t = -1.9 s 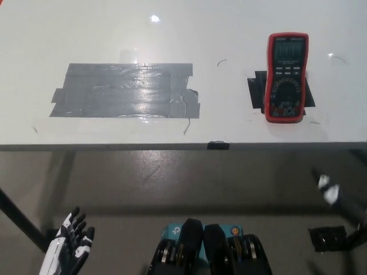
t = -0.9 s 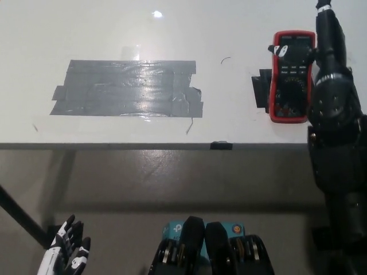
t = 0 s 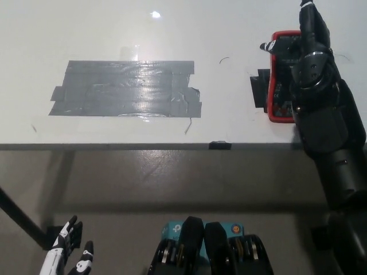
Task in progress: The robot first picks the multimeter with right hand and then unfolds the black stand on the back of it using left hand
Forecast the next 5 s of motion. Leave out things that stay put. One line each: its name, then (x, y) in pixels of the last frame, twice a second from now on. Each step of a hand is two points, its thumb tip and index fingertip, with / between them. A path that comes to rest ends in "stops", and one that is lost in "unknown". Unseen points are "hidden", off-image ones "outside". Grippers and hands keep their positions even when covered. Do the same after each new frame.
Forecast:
red and black multimeter: (287, 78) (287, 78) (287, 78) (287, 78) (287, 78) (293, 76) (296, 64) (294, 57) (293, 87) (304, 120) (304, 112)
left robot hand: (90, 242)/(75, 217) (92, 241)/(76, 216) (93, 240)/(77, 215) (93, 240)/(78, 214) (94, 238)/(78, 212) (94, 234)/(78, 208) (94, 230)/(77, 204) (93, 227)/(77, 200) (93, 209)/(76, 177) (97, 149)/(80, 106) (119, 108)/(106, 50)
right robot hand: (261, 46)/(304, 0) (261, 51)/(304, 3) (263, 59)/(303, 11) (262, 62)/(305, 15) (262, 59)/(308, 17) (271, 50)/(322, 28) (282, 32)/(334, 21) (292, 21)/(340, 22) (305, 51)/(340, 65) (327, 88)/(348, 107) (341, 75)/(331, 75)

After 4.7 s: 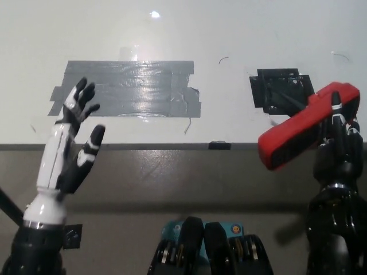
red and black multimeter: (310, 124) (300, 103) (292, 137) (297, 150) (291, 152) (286, 156) (287, 160) (299, 155) (306, 152) (307, 153) (309, 153)
left robot hand: (101, 126)/(84, 78) (131, 95)/(121, 32) (155, 125)/(153, 8) (84, 232)/(110, 1) (82, 247)/(101, 0) (135, 192)/(139, 0) (128, 185)/(167, 0) (127, 201)/(169, 15) (146, 222)/(181, 31) (161, 252)/(213, 42) (173, 271)/(211, 76)
right robot hand: (335, 92)/(353, 112) (344, 64)/(317, 51) (359, 84)/(310, 18) (364, 99)/(301, 25) (356, 100)/(294, 35) (348, 104)/(285, 38) (348, 108)/(286, 41) (363, 105)/(300, 32) (366, 103)/(309, 25) (366, 103)/(311, 25) (366, 103)/(312, 26)

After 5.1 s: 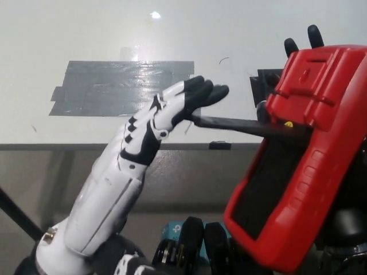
red and black multimeter: (309, 153) (314, 147) (329, 101) (342, 84) (348, 73) (335, 46) (315, 51) (304, 65) (294, 60) (269, 60) (263, 60)
left robot hand: (175, 274)/(210, 82) (181, 274)/(221, 112) (189, 274)/(230, 124) (230, 274)/(268, 166) (222, 274)/(259, 165) (150, 258)/(173, 125) (132, 250)/(144, 135) (141, 263)/(150, 169) (143, 273)/(156, 181) (141, 274)/(155, 180) (145, 257)/(156, 160)
right robot hand: (366, 103)/(313, 26) (366, 97)/(322, 20) (366, 37)/(338, 0) (366, 13)/(362, 0) (366, 2)/(366, 0) (366, 0)/(362, 0) (334, 8)/(351, 21) (296, 30)/(334, 32) (271, 43)/(311, 12) (269, 53)/(299, 7) (268, 24)/(307, 1)

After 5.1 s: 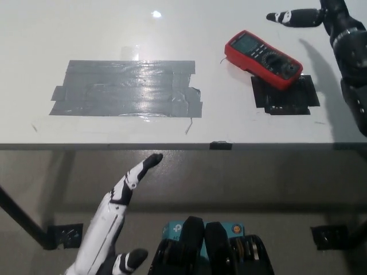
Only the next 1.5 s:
left robot hand: (146, 253)/(157, 155) (159, 197)/(167, 118) (134, 169)/(139, 115) (106, 187)/(109, 153)
right robot hand: (267, 17)/(310, 0) (277, 99)/(309, 40) (287, 153)/(322, 95) (292, 196)/(324, 147)

